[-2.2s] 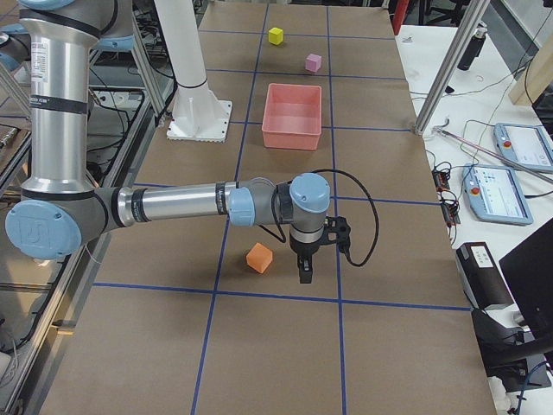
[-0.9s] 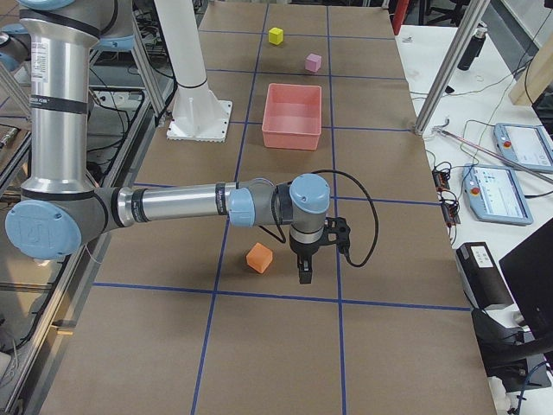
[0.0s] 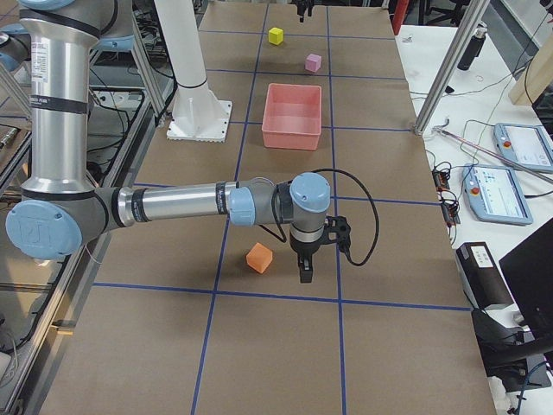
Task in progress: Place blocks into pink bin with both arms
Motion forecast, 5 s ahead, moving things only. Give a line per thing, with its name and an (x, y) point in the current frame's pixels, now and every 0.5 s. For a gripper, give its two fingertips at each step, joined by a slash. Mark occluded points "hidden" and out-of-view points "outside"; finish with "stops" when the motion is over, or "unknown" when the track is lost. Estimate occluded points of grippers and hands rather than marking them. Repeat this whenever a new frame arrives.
yellow block: (276, 35) (276, 35) (276, 35) (276, 35) (278, 37) (283, 39) (289, 42) (296, 51) (302, 67) (297, 89) (291, 111)
robot's left gripper: (307, 13)/(300, 19) (290, 19)/(282, 24) (280, 21)/(272, 26) (276, 24)/(269, 29) (275, 28)/(268, 32) (275, 33)/(270, 37) (282, 38)/(277, 40) (297, 42)/(295, 44) (299, 62)/(298, 64) (294, 86)/(293, 91) (293, 81)/(291, 88)

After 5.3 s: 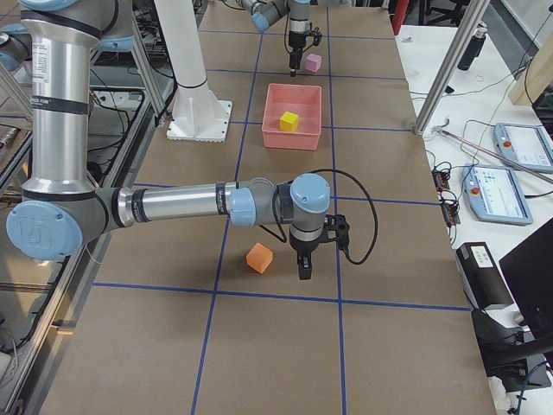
orange block: (259, 258) (259, 258) (259, 258) (259, 258) (260, 259) (260, 259) (274, 224) (291, 185) (303, 148) (300, 124) (291, 122)
robot's left gripper: (295, 69)/(291, 75) (308, 38)/(300, 44) (314, 26)/(305, 31) stops
robot's right gripper: (300, 245)/(303, 274) (299, 231)/(299, 259) (281, 231)/(275, 257) (271, 241)/(259, 264) (270, 243)/(256, 265) (265, 248)/(253, 269) (269, 239)/(261, 254) (291, 195)/(283, 209) (307, 142)/(299, 154) (301, 109)/(295, 119) (300, 102)/(293, 115)

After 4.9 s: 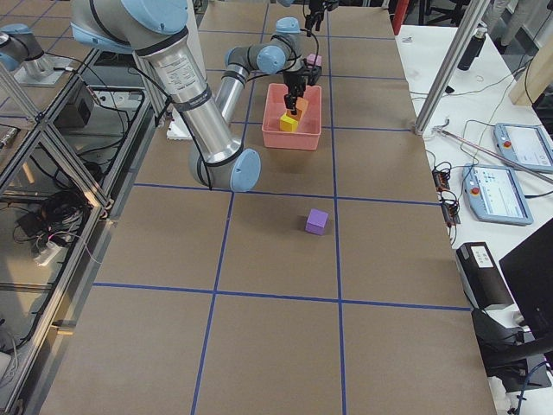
orange block: (297, 108) (287, 132) (286, 133) (286, 133) (286, 133) (286, 133) (286, 133) (286, 133) (286, 133) (286, 133) hidden
robot's left gripper: (315, 29)/(306, 34) (315, 29)/(306, 34) (317, 30)/(311, 37) (318, 43)/(313, 50) (315, 54)/(309, 62) (313, 58)/(306, 66) (312, 57)/(305, 66) (307, 57)/(302, 65) (305, 58)/(301, 65) (304, 53)/(302, 58) (304, 59)/(303, 64)
robot's right gripper: (300, 104)/(293, 114) (304, 103)/(297, 116) (321, 115)/(319, 129) (327, 132)/(328, 148) (327, 142)/(330, 158) (327, 143)/(330, 159) (327, 143)/(330, 159) (327, 143)/(330, 159) (327, 142)/(330, 158) (327, 143)/(330, 159) (329, 155)/(333, 173)

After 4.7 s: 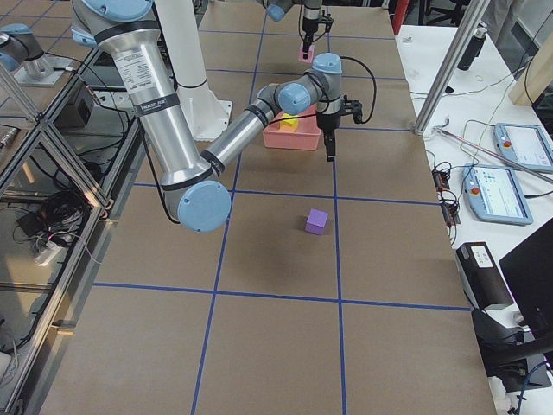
pink block: (306, 54) (303, 69) (296, 97) (293, 112) stops
purple block: (316, 221) (316, 221) (316, 221) (316, 221) (316, 221) (316, 221) (319, 212) (327, 184) (326, 149) (316, 111) (310, 120)
robot's left gripper: (307, 51)/(305, 56) (301, 68)/(300, 74) (305, 67)/(304, 76) (321, 39)/(314, 47) (327, 21)/(318, 29) stops
robot's right gripper: (328, 146)/(331, 162) (328, 163)/(333, 181) (325, 189)/(331, 208) (323, 202)/(325, 223) (320, 200)/(316, 220) (318, 211)/(314, 230) (314, 214)/(311, 233) (321, 199)/(320, 212) (331, 141)/(327, 153) (316, 105)/(310, 116) (308, 103)/(301, 117)

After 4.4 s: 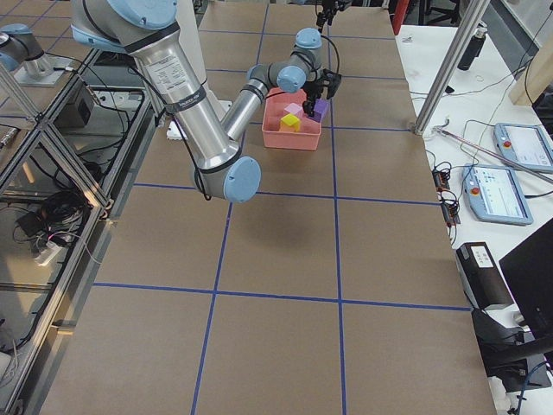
purple block: (317, 110) (311, 119) (305, 128) (301, 135) stops
robot's left gripper: (326, 22)/(317, 30) (327, 23)/(318, 31) (327, 24)/(319, 31) (322, 19)/(316, 27) (321, 7)/(316, 16) outside/(316, 1) outside stops
robot's right gripper: (318, 106)/(312, 117) (308, 103)/(301, 116) (317, 112)/(310, 127) (331, 146)/(330, 162) (337, 192)/(341, 212) (329, 238)/(336, 263) (325, 247)/(332, 273) stops

